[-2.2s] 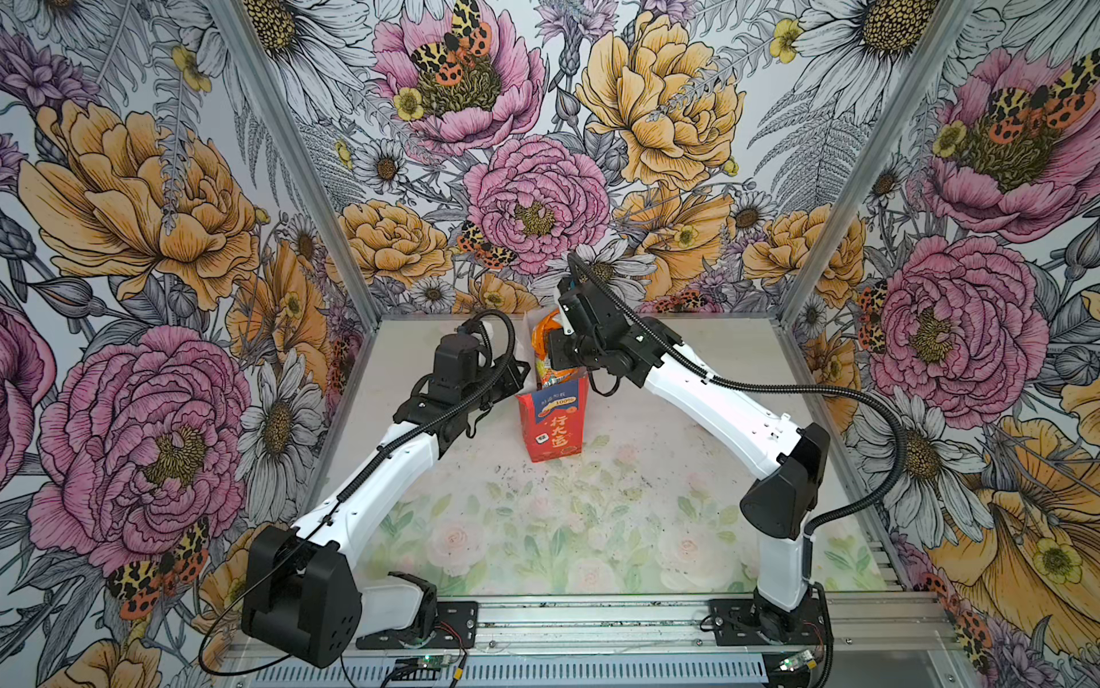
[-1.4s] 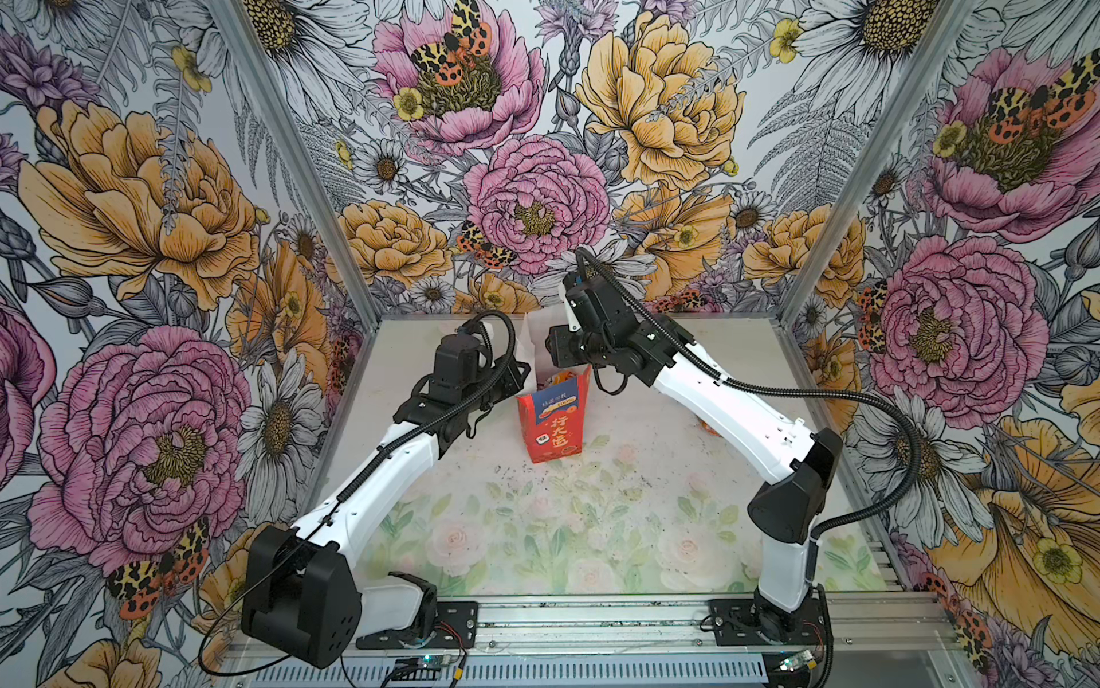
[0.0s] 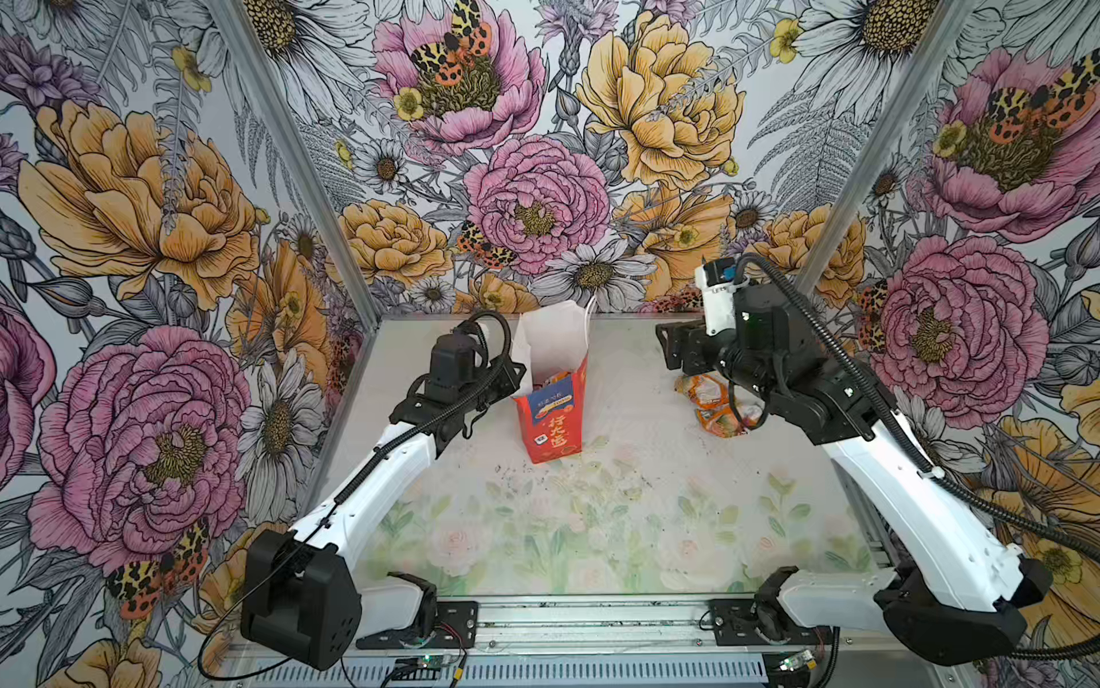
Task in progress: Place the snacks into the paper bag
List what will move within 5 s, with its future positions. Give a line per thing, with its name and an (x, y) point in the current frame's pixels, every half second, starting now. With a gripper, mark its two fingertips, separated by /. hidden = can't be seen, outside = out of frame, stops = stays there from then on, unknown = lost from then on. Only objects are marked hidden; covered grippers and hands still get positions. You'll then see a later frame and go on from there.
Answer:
robot's right gripper: (658, 329)/(703, 320) (695, 332)/(741, 335) (700, 351)/(743, 359) (707, 362)/(749, 375) (720, 360)/(760, 382) (724, 373)/(764, 405) (737, 400)/(769, 436) (736, 400)/(766, 437) (729, 408)/(756, 442) (724, 406)/(749, 436) (728, 415)/(739, 428)

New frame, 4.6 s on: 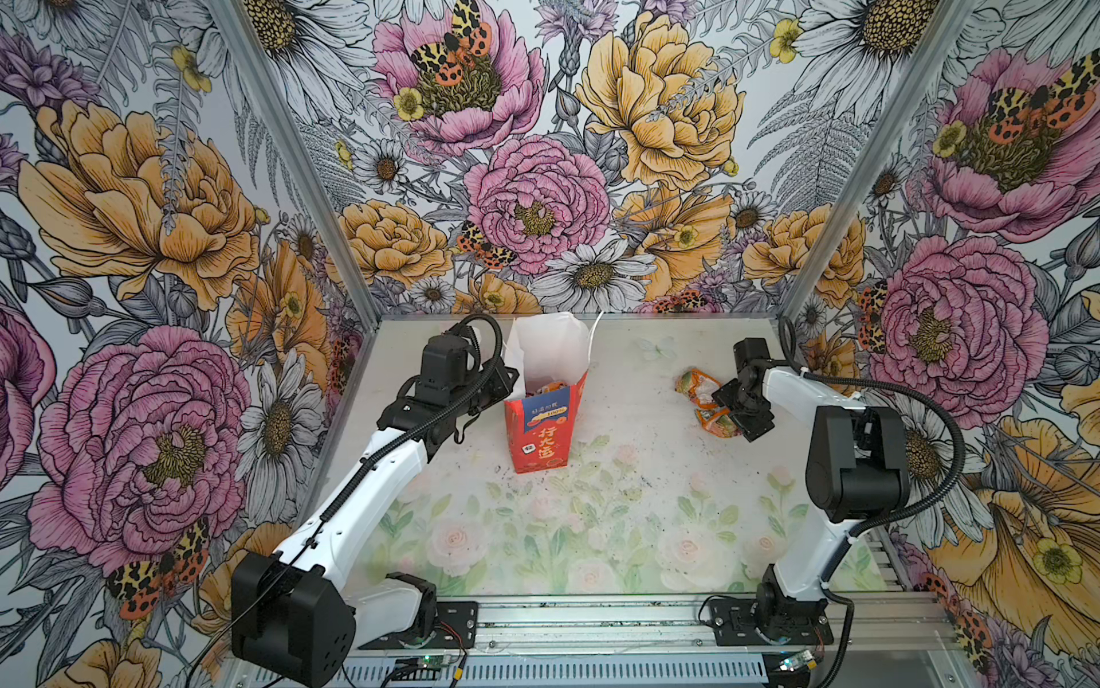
orange and white snack packet: (724, 416) (724, 418) (726, 405) (727, 380) (697, 295) (614, 286) (554, 297) (546, 322) (545, 347) (543, 353) (540, 357)
robot's right gripper: (724, 406)/(747, 435) (730, 416)/(738, 426) (739, 407)/(743, 411) (731, 370)/(735, 374) (695, 298)/(700, 299) (603, 288)/(608, 287) (551, 304)/(556, 302) (556, 329)/(561, 327) (547, 348)/(552, 345) (548, 362)/(552, 359) (542, 372)/(547, 368)

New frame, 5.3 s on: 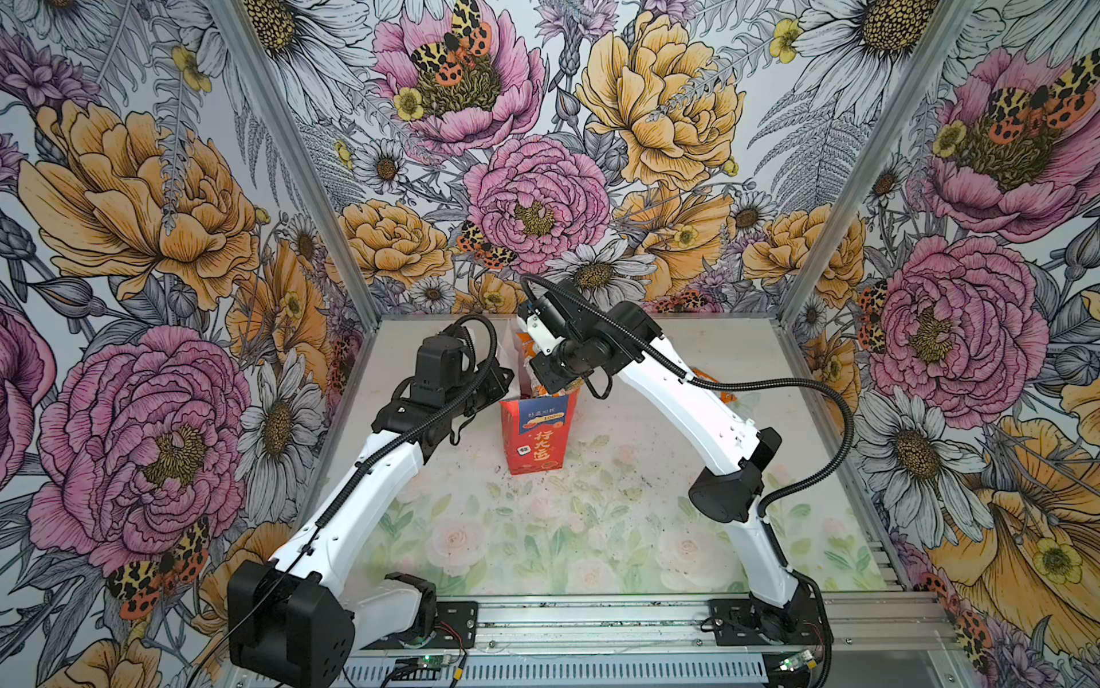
orange and white snack packet: (540, 359) (541, 377) (540, 392) stops
robot's right gripper: (542, 374)/(547, 370) (539, 375)/(549, 368) (538, 375)/(551, 367) (537, 364)/(554, 353) (567, 333)/(602, 312) (632, 320)/(682, 301) (697, 319)/(749, 315) (702, 345)/(748, 348) (698, 364)/(738, 373) (691, 370)/(726, 376) (674, 384)/(705, 393)

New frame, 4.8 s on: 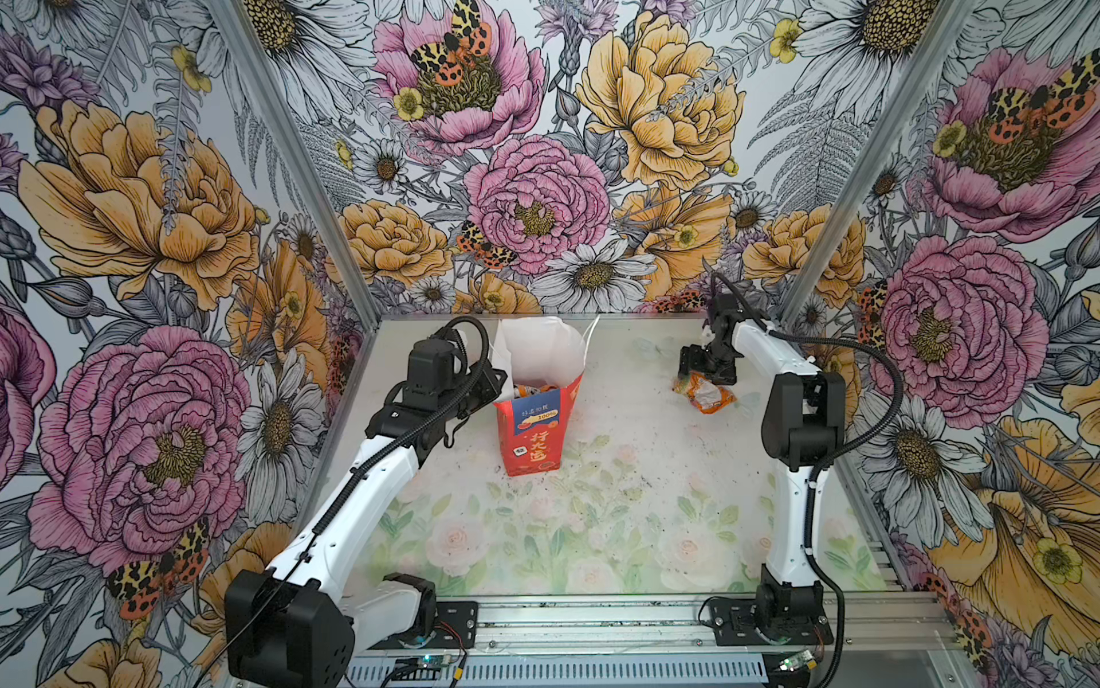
orange Fox's candy packet: (703, 392) (683, 415) (662, 420) stops
robot's right gripper: (680, 376)/(712, 383) (663, 400)/(693, 412) (650, 394)/(684, 406) (659, 399)/(699, 413) (653, 410)/(692, 423) (655, 417)/(681, 425) (662, 415)/(673, 418) (654, 410)/(681, 419) (645, 412)/(684, 424) (647, 413)/(680, 423) (660, 413)/(670, 415)

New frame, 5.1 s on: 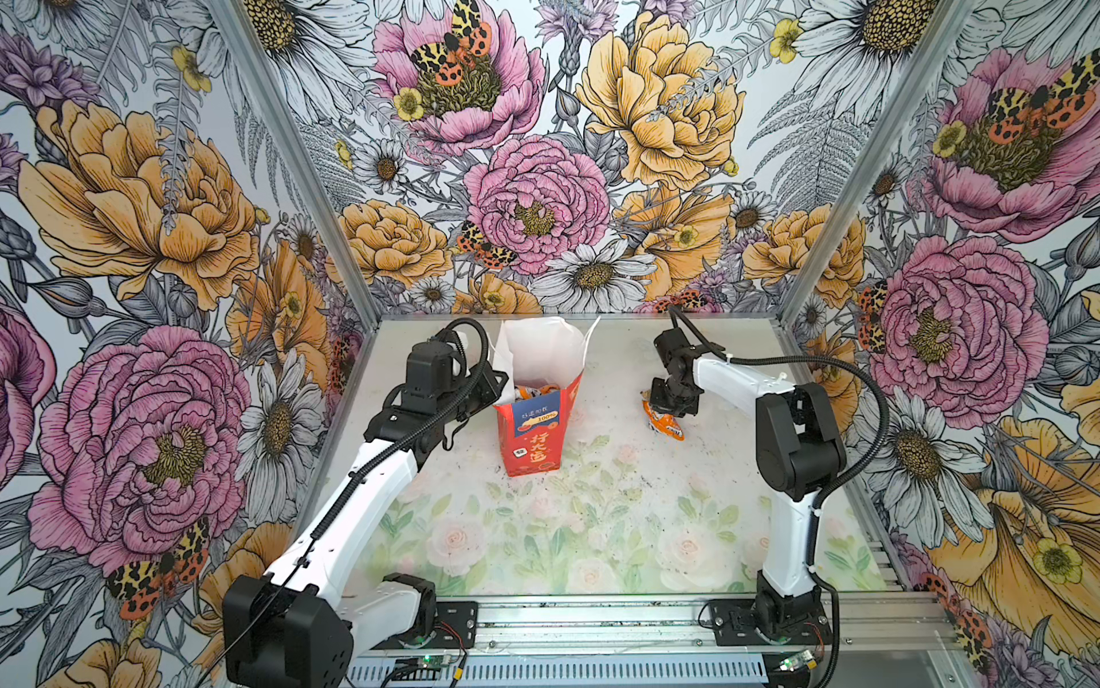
orange Fox's candy packet: (665, 413) (662, 373) (644, 320) (558, 315) (536, 343) (542, 355) (544, 370) stops
robot's right gripper: (660, 411)/(667, 413) (659, 371)/(667, 373) (636, 313)/(643, 314) (549, 301)/(557, 300) (523, 340)/(530, 339) (534, 350)/(542, 350) (537, 364)/(545, 363) (542, 373)/(550, 372) stops

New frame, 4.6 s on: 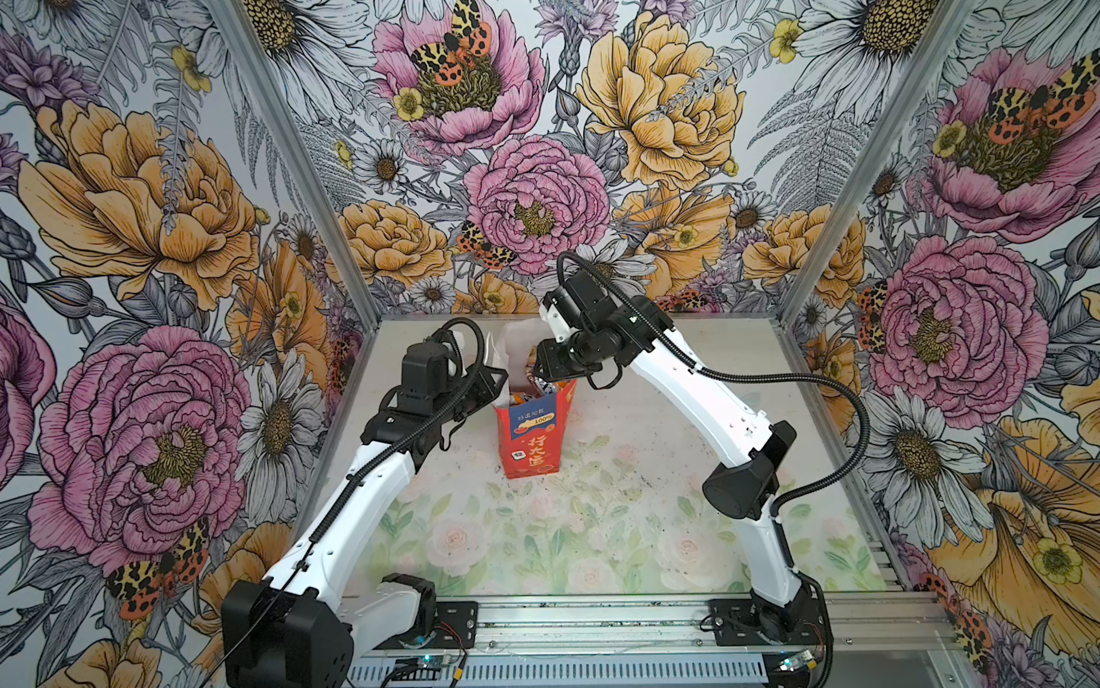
robot's left gripper: (502, 377)/(506, 374) (496, 376)/(510, 366) (477, 365)/(501, 351) (436, 360)/(467, 341) (412, 369)/(452, 351) (404, 378)/(448, 367) (402, 387)/(448, 378) (407, 403)/(451, 395) (413, 415)/(455, 409) (411, 398)/(453, 392) (419, 397)/(460, 395)
robot's right gripper: (536, 372)/(555, 369) (535, 371)/(555, 367) (535, 365)/(556, 359) (584, 331)/(612, 320) (701, 336)/(731, 333) (717, 387)/(746, 388) (712, 401)/(740, 402) (717, 402)/(747, 403) stops

